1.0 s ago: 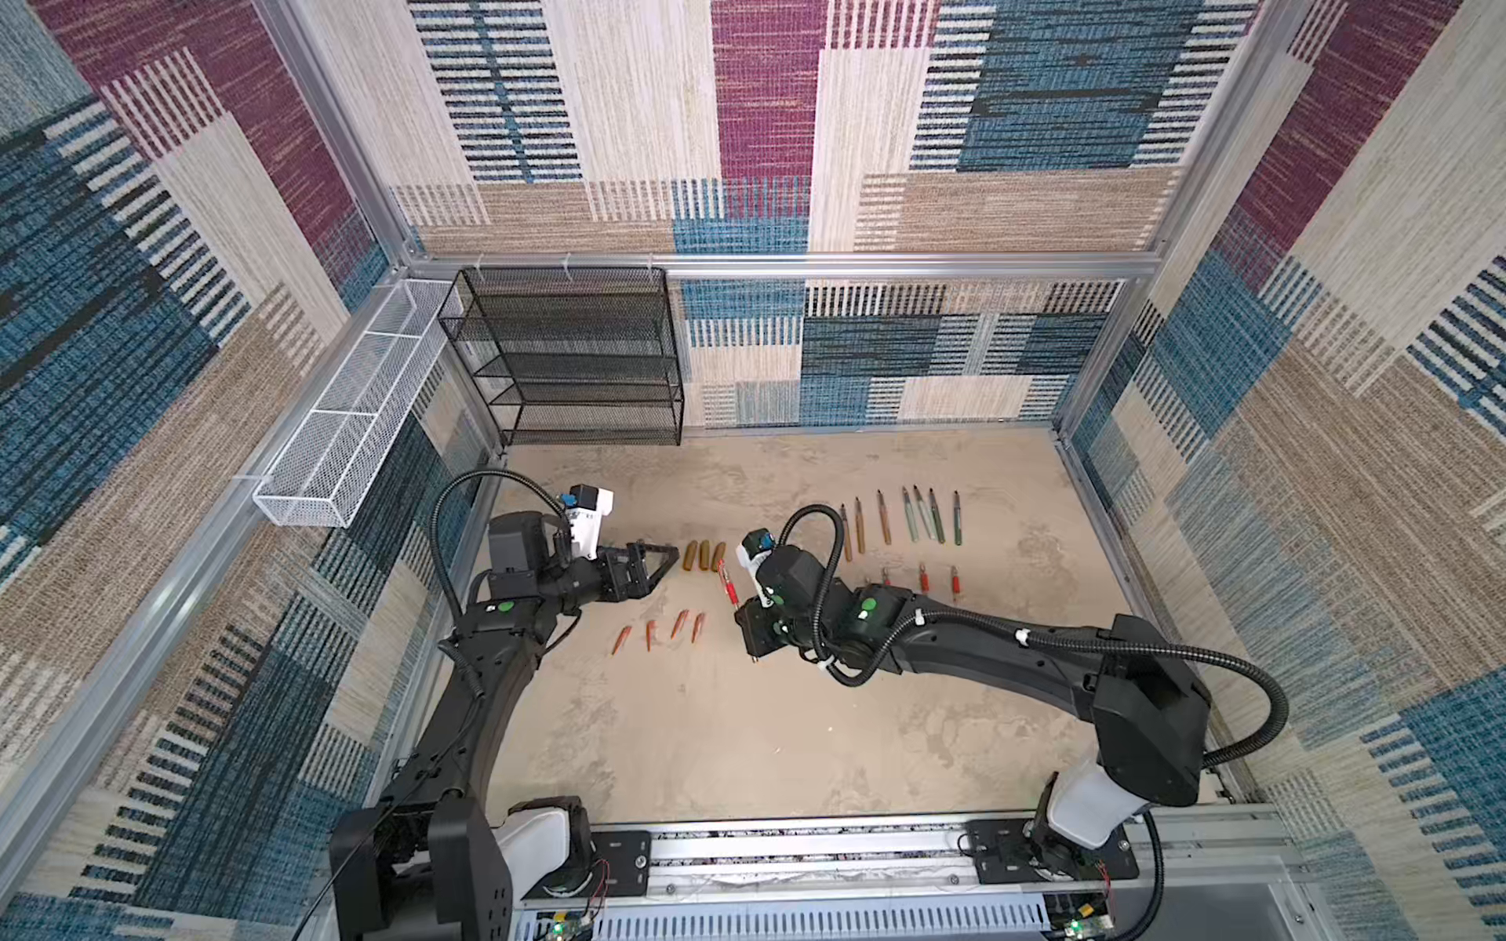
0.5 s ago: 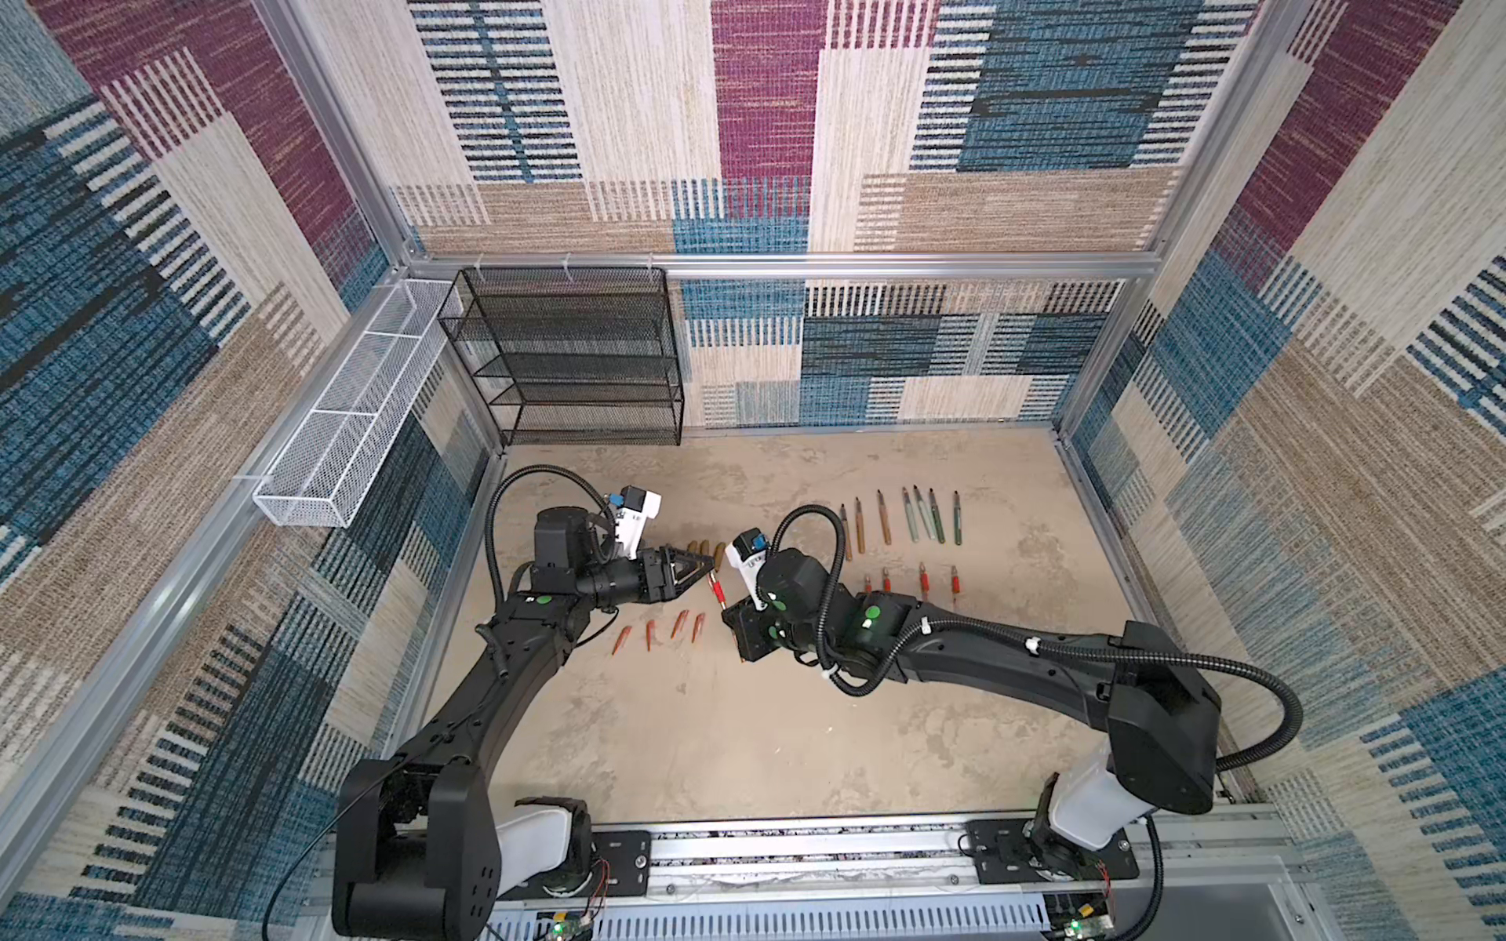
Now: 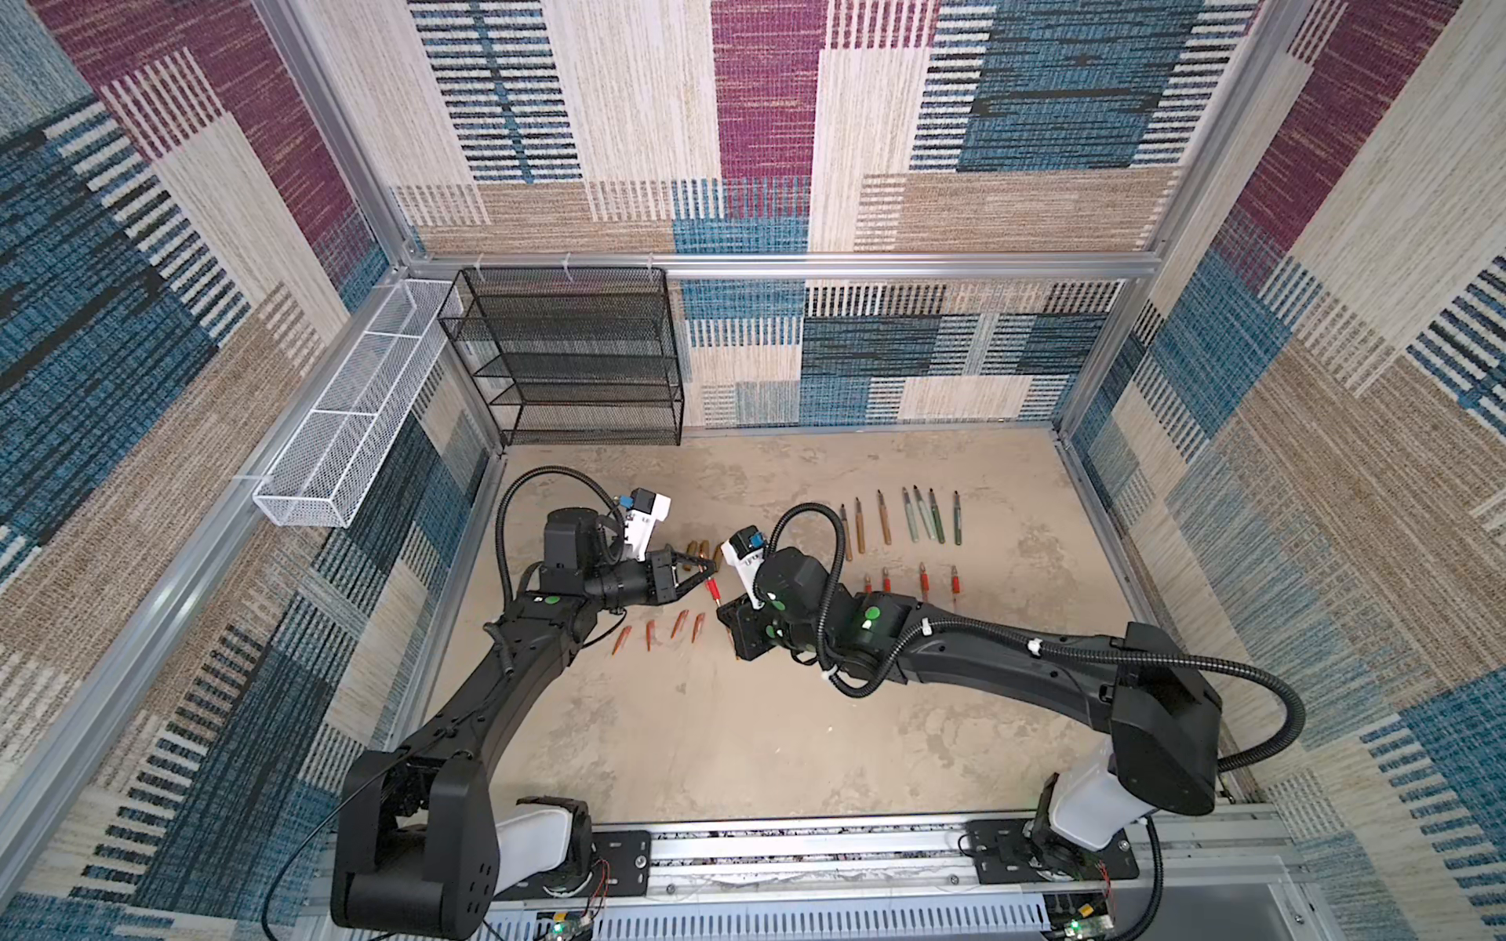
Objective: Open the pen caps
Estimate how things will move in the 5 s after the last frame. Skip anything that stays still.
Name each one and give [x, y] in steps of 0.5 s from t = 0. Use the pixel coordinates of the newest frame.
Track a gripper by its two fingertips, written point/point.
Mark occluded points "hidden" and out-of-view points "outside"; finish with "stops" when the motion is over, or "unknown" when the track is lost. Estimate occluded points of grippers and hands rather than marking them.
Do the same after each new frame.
red pen: [725, 609] [720, 607] [720, 621] [760, 654] [800, 622] [828, 618] stops
red pen cap: [708, 576] [704, 574] [693, 574] [642, 541] hidden hidden hidden [598, 635] [598, 635] [598, 635] hidden
robot's left gripper: [710, 566]/[713, 566] [708, 564]/[710, 564] [690, 557]/[692, 557] [646, 539]/[650, 539] [610, 596]/[615, 597] [613, 630]/[617, 631] [600, 629]/[613, 632] [583, 599]/[619, 606] [573, 560]/[632, 573] [593, 568]/[648, 581] [604, 566]/[658, 580]
robot's right gripper: [719, 614]/[723, 612] [705, 616]/[717, 610] [717, 638]/[722, 635] [756, 665]/[760, 662] [799, 622]/[804, 621] [818, 617]/[824, 617] [832, 614]/[838, 614] [831, 613]/[841, 613] [828, 584]/[846, 585] [874, 522]/[938, 524] [953, 546]/[1017, 545]

